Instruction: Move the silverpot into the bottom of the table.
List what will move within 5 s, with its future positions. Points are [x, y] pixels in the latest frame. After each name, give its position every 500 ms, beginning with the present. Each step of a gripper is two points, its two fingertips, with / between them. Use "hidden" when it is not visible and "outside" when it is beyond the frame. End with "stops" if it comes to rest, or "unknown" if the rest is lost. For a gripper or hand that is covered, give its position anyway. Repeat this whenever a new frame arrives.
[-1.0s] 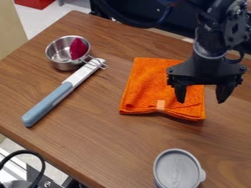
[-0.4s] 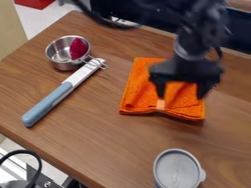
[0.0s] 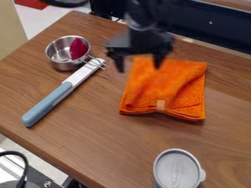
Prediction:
silver pot with wire handle: [69, 53] [69, 53] [69, 53] [69, 53] [69, 53] [69, 53] [69, 53] [71, 50] [79, 36] [90, 44] [104, 62]
dark red toy food: [78, 49] [78, 49] [78, 49] [78, 49] hidden [78, 49] [78, 49] [81, 46] [90, 33] hidden hidden
black robot gripper: [121, 73]/[157, 68] [90, 61]/[121, 53] [79, 63]/[104, 51] [77, 65]/[100, 54] [78, 69]/[99, 56] [81, 72]/[98, 59] [85, 70]/[96, 62] [87, 67]/[98, 59] [94, 54]/[105, 48] [99, 64]/[114, 58] [103, 84]/[122, 80]

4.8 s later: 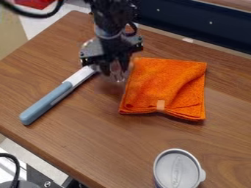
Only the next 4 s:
silver pot with wire handle: [104, 55] [104, 73] [98, 90] [97, 100] [95, 109] [94, 115] stops
dark red toy food: hidden hidden [111, 83] hidden hidden hidden [105, 111] stops
black robot gripper: [107, 75]/[124, 71] [98, 98]/[118, 94] [93, 120]/[113, 116] [97, 130]/[117, 124] [101, 140]/[121, 133] [96, 140]/[124, 128] [92, 122]/[127, 107] [105, 91]/[141, 80] [129, 82]/[165, 76]

